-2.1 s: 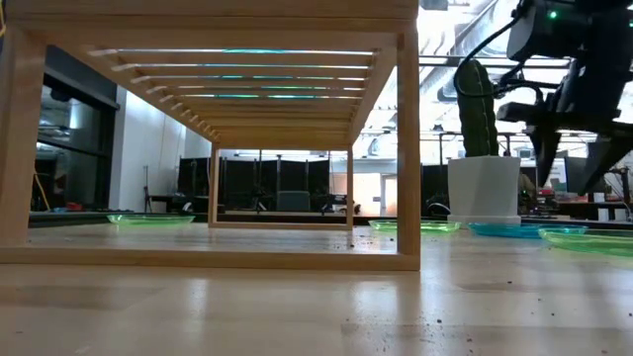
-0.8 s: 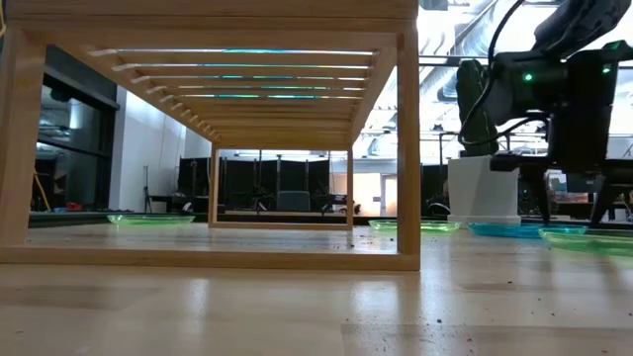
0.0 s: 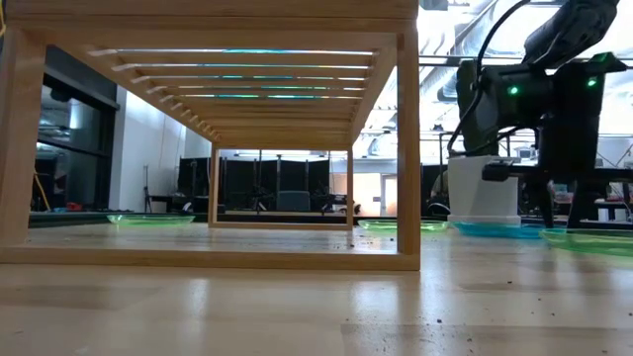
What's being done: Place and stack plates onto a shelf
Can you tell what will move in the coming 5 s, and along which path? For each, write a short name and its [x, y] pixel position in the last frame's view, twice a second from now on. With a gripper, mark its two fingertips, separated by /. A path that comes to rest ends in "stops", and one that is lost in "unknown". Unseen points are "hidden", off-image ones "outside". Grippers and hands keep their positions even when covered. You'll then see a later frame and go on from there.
translucent blue plate: [509, 230] [501, 203] [474, 120] [414, 43] [337, 45] [259, 47] stops
robot's left gripper: outside outside outside outside outside outside outside outside outside [200, 41]/[209, 34] [143, 157]/[154, 157]
robot's right gripper: [558, 231]/[567, 232] [564, 187]/[564, 187] [523, 90]/[523, 90] [423, 7]/[423, 7] [319, 42]/[319, 42] [320, 64]/[320, 64] [316, 66]/[322, 73] [322, 25]/[345, 54] outside/[418, 19] [397, 0]/[417, 23] [400, 5]/[420, 27]

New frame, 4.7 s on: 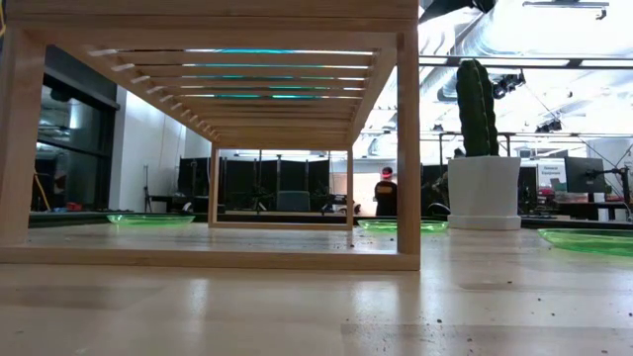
translucent green plate: [151, 219] [151, 219] [151, 219] [151, 216] [151, 211] [167, 190] [208, 143] [249, 96] [266, 78] stops
robot's left gripper: [173, 96]/[183, 94] [148, 179]/[157, 179] [157, 201]/[161, 204] [154, 217]/[158, 220] [156, 214]/[156, 214] [170, 162]/[170, 162] [202, 71]/[202, 71] [262, 47]/[262, 47] [271, 81]/[271, 81] [269, 83]/[269, 84] [277, 77]/[274, 78]

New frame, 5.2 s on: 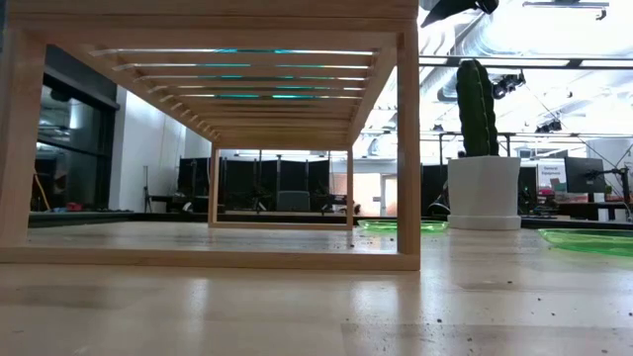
robot's left gripper: [277, 83]/[276, 81] [282, 89]/[282, 88] [279, 104]/[279, 104] [279, 104]/[279, 104] [275, 99]/[275, 99] [284, 33]/[284, 33] outside outside stops
robot's right gripper: [400, 6]/[421, 28] [400, 6]/[421, 28] [400, 6]/[421, 28] [400, 6]/[421, 28] [400, 6]/[421, 28] [401, 8]/[421, 29] [405, 12]/[426, 32] [405, 11]/[426, 33] [525, 90]/[549, 101] outside outside

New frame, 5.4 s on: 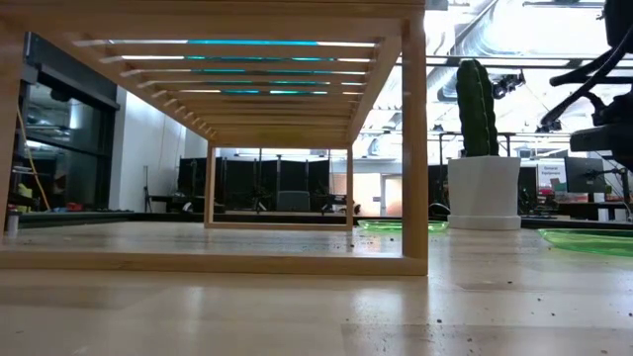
translucent green plate: [605, 242] [586, 242] [568, 241] [550, 240] [539, 236] [538, 239] [538, 240] [535, 240] [514, 240] [491, 171] [465, 80]
robot's right gripper: outside outside [606, 242]/outside [619, 242]/[622, 242] [593, 175]/[593, 175] [571, 131]/[571, 131] [622, 204]/outside [586, 237]/[623, 258] [579, 253]/[582, 254] [549, 193]/[549, 193] [526, 66]/[526, 66]

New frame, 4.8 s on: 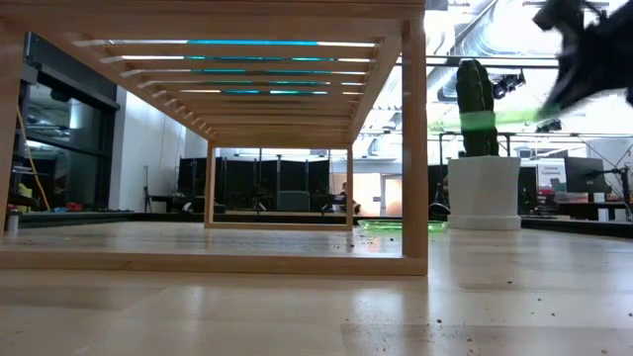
translucent green plate: [477, 121] [412, 53] [329, 57] [287, 69] [274, 72] [270, 74] stops
robot's right gripper: [540, 118]/[540, 118] [480, 47]/[480, 47] [366, 64]/[366, 64] [332, 94]/[332, 94] [330, 96]/[330, 96] [329, 95]/[330, 97] [322, 83]/[331, 102] [380, 25]/[387, 45] outside outside outside

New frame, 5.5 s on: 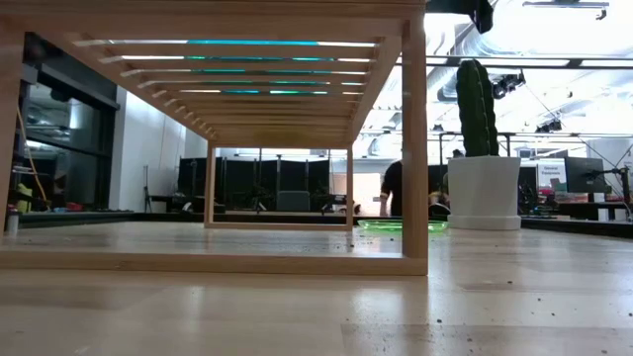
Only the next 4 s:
robot's left gripper: outside outside outside outside outside outside outside outside [225, 54]/[225, 54]
robot's right gripper: outside/[418, 11] outside/[418, 12] outside/[419, 13] outside/[420, 15] outside/[421, 18] [417, 2]/[422, 21] stops

